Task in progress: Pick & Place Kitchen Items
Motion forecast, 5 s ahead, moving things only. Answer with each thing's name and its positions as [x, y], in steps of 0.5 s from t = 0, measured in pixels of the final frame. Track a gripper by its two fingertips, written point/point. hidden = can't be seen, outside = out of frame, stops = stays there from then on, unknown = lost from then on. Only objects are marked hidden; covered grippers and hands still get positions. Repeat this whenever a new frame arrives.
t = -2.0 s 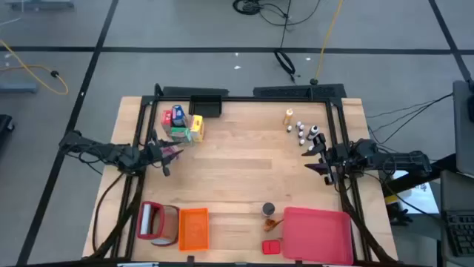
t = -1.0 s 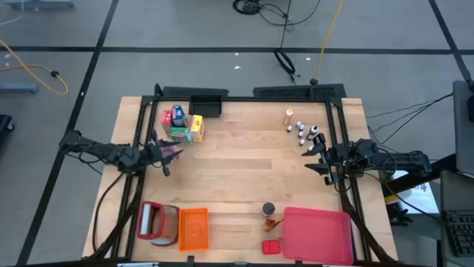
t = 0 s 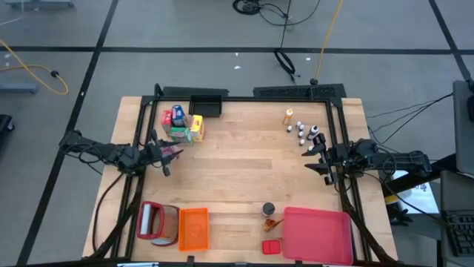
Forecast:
robot's right gripper: [300, 168]/[298, 159] [301, 167]/[298, 158] [295, 148]/[298, 142] [297, 147]/[299, 143] [307, 152]/[309, 148] [310, 150]/[314, 146] [309, 151]/[314, 147] [307, 150]/[312, 146] [308, 149]/[312, 146] [308, 149]/[310, 148] [296, 149]/[297, 148]

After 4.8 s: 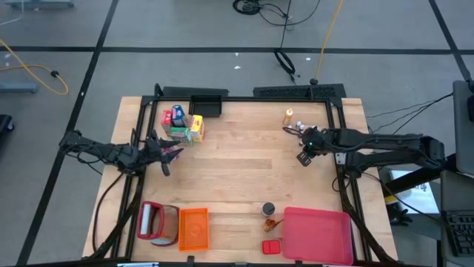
small white-capped bottle: hidden [282, 150] [259, 151] [248, 158] [246, 163] [248, 164] [247, 164] [246, 164] [245, 165] [243, 164] [218, 171]
robot's left gripper: [182, 143]/[184, 150] [183, 146]/[185, 153] [194, 148]/[195, 156] [222, 156]/[222, 164] [241, 163]/[240, 171] [244, 159]/[244, 167] [244, 160]/[244, 169] [249, 162]/[249, 170] [248, 166]/[248, 169] [245, 165]/[245, 168] [219, 171]/[219, 173]
robot's right gripper: [303, 149]/[304, 148] [281, 150]/[282, 149] [257, 152]/[258, 150] [246, 158]/[246, 156] [246, 162]/[246, 160] [247, 163]/[247, 161] [246, 165]/[246, 162] [245, 165]/[245, 163] [245, 165]/[245, 163] [247, 167]/[247, 162] [252, 167]/[252, 163]

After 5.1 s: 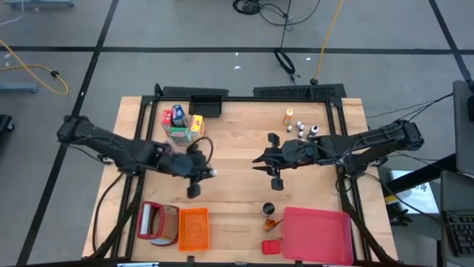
small white-capped bottle: [213, 173] [198, 197] [197, 213] [199, 222] [200, 221] hidden hidden [199, 218] stops
robot's left gripper: [212, 175]/[212, 177] [197, 200]/[197, 202] [194, 214]/[194, 216] [195, 224]/[195, 228] [196, 222]/[196, 229] [202, 214]/[201, 222] [210, 201]/[210, 208] [213, 194]/[213, 201] stops
robot's right gripper: [252, 168]/[252, 163] [253, 167]/[253, 163] [253, 167]/[253, 163] [253, 167]/[253, 163] [253, 167]/[253, 163] [260, 153]/[261, 149] [282, 130]/[285, 128] [303, 124]/[306, 123] [306, 125]/[312, 122] stops

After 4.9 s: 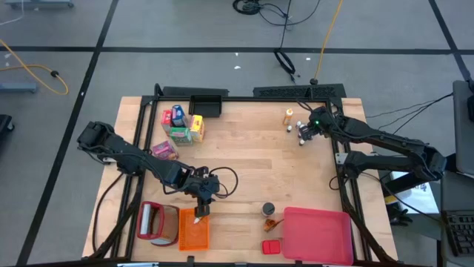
large dark bottle with white label: hidden hidden hidden hidden hidden hidden hidden [267, 153] [244, 171] [239, 174] [239, 174]
robot's left gripper: [215, 193]/[215, 200] [215, 193]/[215, 200] [215, 193]/[215, 200] [215, 193]/[215, 200] [215, 193]/[215, 200] [215, 192]/[215, 199] [217, 186]/[217, 193] [221, 175]/[222, 182] [229, 174]/[230, 182] [231, 168]/[233, 180] [240, 170]/[241, 182]
robot's right gripper: [309, 123]/[315, 120] [311, 126]/[316, 124] [309, 129]/[314, 126] [311, 131]/[316, 128] [313, 132]/[317, 130] [312, 129]/[316, 127] [294, 128]/[298, 125] [264, 153]/[265, 148] [244, 171]/[244, 165] [240, 174]/[240, 168] [239, 174]/[240, 168]

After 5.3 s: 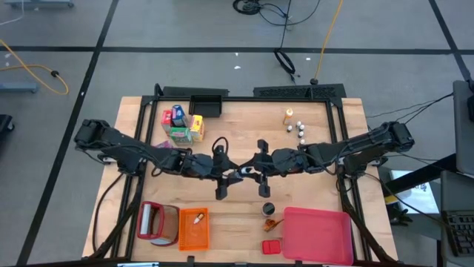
large dark bottle with white label: [239, 174] [238, 174] [219, 175] [202, 197] [199, 210] [197, 223] [195, 230] stops
robot's left gripper: [242, 169]/[243, 180] [242, 174]/[242, 179] [218, 176]/[219, 180] [202, 198]/[203, 203] [198, 217]/[198, 222] [199, 225]/[197, 230] [196, 230]/[194, 235] [198, 227]/[195, 236] stops

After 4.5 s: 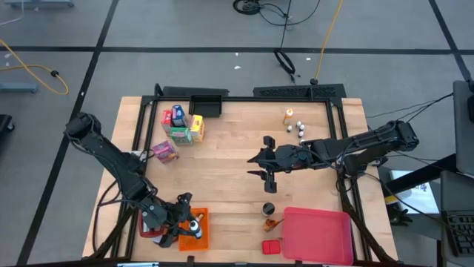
robot's left gripper: [198, 227]/[195, 236] [199, 228]/[195, 237] [199, 228]/[195, 238] [199, 227]/[195, 238] [200, 224]/[194, 239] [204, 221]/[200, 233] [215, 188]/[216, 198] [208, 149]/[213, 156] [192, 127]/[199, 132] [189, 123]/[196, 127] [190, 123]/[197, 125]

